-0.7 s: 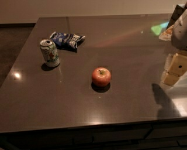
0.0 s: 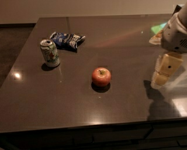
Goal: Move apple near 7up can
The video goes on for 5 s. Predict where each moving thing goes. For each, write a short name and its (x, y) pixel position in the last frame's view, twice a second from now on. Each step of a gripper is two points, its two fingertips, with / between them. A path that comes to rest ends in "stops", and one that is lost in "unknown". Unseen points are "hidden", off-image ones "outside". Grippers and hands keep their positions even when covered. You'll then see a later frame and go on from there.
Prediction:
red apple: (101, 77) (101, 77) (101, 77) (101, 77) (101, 77) (101, 77) (99, 76) (93, 71) (83, 61) (74, 60) (67, 61)
robot gripper: (154, 87)/(150, 42) (140, 88)/(138, 46) (127, 90)/(125, 50) (115, 91)/(114, 53) (107, 93)/(106, 56) (101, 91)/(100, 63) (97, 87)/(96, 67) (91, 81)/(91, 64) (80, 69)/(81, 53) (70, 67)/(72, 52) (64, 69)/(66, 53)

